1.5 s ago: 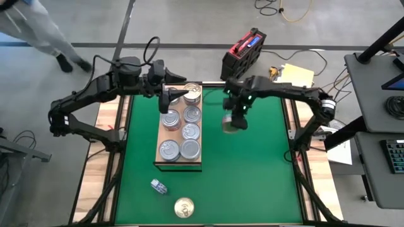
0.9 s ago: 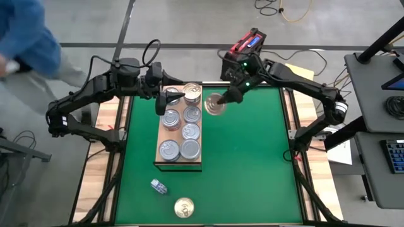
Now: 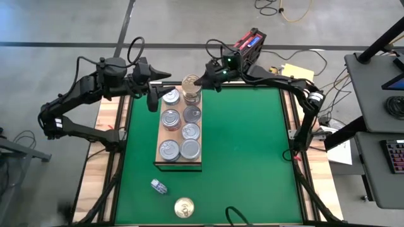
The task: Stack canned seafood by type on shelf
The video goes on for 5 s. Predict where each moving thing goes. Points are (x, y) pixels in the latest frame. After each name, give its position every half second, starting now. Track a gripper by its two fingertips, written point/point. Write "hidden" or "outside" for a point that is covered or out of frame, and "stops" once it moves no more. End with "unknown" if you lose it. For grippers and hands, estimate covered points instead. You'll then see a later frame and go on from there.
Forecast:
robot's right gripper: (194, 84)/(196, 87) (193, 84)/(196, 87) (193, 85)/(196, 87) (193, 86)/(196, 89) (193, 86)/(196, 89) (192, 86)/(196, 91) (193, 89)/(197, 93) (194, 93)/(199, 97) stops

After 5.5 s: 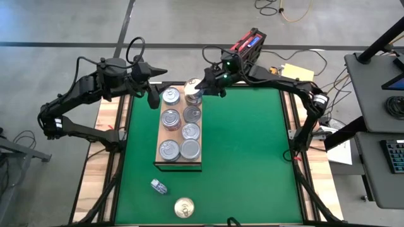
robot's left gripper: (168, 72)/(173, 82) (168, 72)/(173, 82) (168, 72)/(173, 82) (171, 73)/(176, 83) (171, 73)/(176, 83) (171, 73)/(176, 83) (172, 74)/(177, 84) (176, 76)/(181, 86) (175, 76)/(180, 86) (168, 73)/(173, 82) (166, 73)/(171, 82)
robot's right gripper: (195, 89)/(200, 94) (196, 87)/(201, 93) (195, 90)/(200, 95) (195, 91)/(200, 96) (194, 91)/(199, 96) (194, 90)/(200, 95) (195, 92)/(200, 95) (195, 93)/(200, 97) (197, 94)/(202, 98) (215, 100)/(219, 96) (207, 98)/(207, 98)

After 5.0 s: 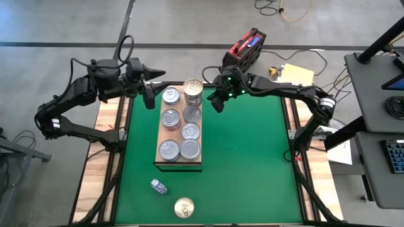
robot's left gripper: (166, 73)/(171, 82) (166, 72)/(171, 81) (166, 71)/(171, 81) (167, 82)/(172, 90) (164, 127)/(165, 136) (170, 159)/(171, 167) (164, 184)/(164, 193) (155, 184)/(150, 196) (160, 188)/(153, 198) (160, 183)/(155, 193) (162, 182)/(156, 191)
robot's right gripper: (207, 98)/(207, 98) (203, 100)/(203, 99) (202, 98)/(202, 98) (214, 101)/(214, 101) (217, 107)/(217, 107) (219, 109)/(219, 109) (220, 110)/(220, 110) (220, 110)/(220, 110) (220, 107)/(220, 107) stops

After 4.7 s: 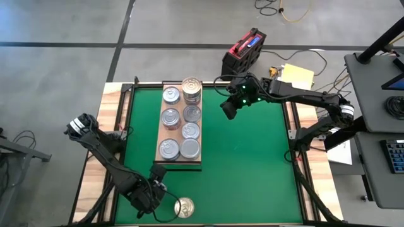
silver can with blue label: (159, 187) (159, 187) hidden hidden (158, 199) (157, 198) stops
robot's left gripper: (161, 182)/(155, 191) (163, 182)/(157, 192) (164, 184)/(159, 193) (162, 187)/(160, 191) (158, 191)/(158, 191) (157, 190)/(157, 190) (157, 200)/(157, 200) (150, 207)/(150, 207) (145, 212)/(145, 212) (153, 208)/(153, 208) (149, 199)/(149, 199)

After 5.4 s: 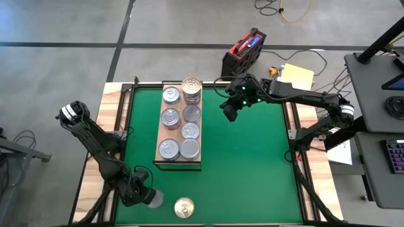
robot's left gripper: (143, 197)/(146, 198) (142, 193)/(148, 196) (145, 193)/(150, 195) (149, 197)/(154, 199) (151, 197)/(152, 198) (152, 199)/(152, 199) (149, 198)/(149, 198) (151, 205)/(151, 205) (151, 201)/(151, 201) (155, 192)/(155, 192) (161, 200)/(161, 200)
robot's right gripper: (220, 107)/(220, 107) (220, 107)/(220, 107) (220, 107)/(220, 107) (220, 107)/(220, 107) (220, 107)/(220, 107) (220, 107)/(220, 107) (224, 113)/(224, 113) (225, 137)/(225, 137) (224, 164)/(224, 164) (203, 185)/(203, 185) (200, 195)/(200, 195)

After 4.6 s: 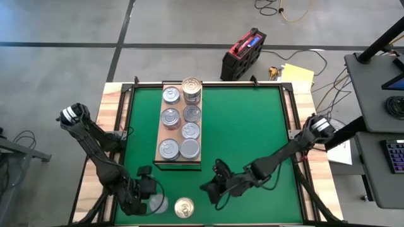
gold pull-tab can: (184, 207) (184, 207) (184, 207) (184, 207) (184, 207) (184, 207) (187, 205) (190, 203) (193, 202) stops
robot's left gripper: (156, 193)/(156, 193) (162, 199)/(162, 199) (164, 197)/(164, 197) (166, 196)/(166, 196) (166, 196)/(166, 196) (166, 196)/(166, 196) (166, 196)/(166, 196) (166, 196)/(166, 196) (167, 194)/(167, 194) (168, 195)/(168, 195) (165, 199)/(165, 199)
robot's right gripper: (201, 187)/(201, 187) (200, 195)/(200, 195) (196, 199)/(196, 199) (194, 198)/(194, 198) (195, 201)/(195, 200) (190, 205)/(190, 205) (191, 203)/(191, 203) (196, 198)/(196, 198) (197, 192)/(197, 192) (196, 191)/(196, 191) (201, 193)/(201, 193)

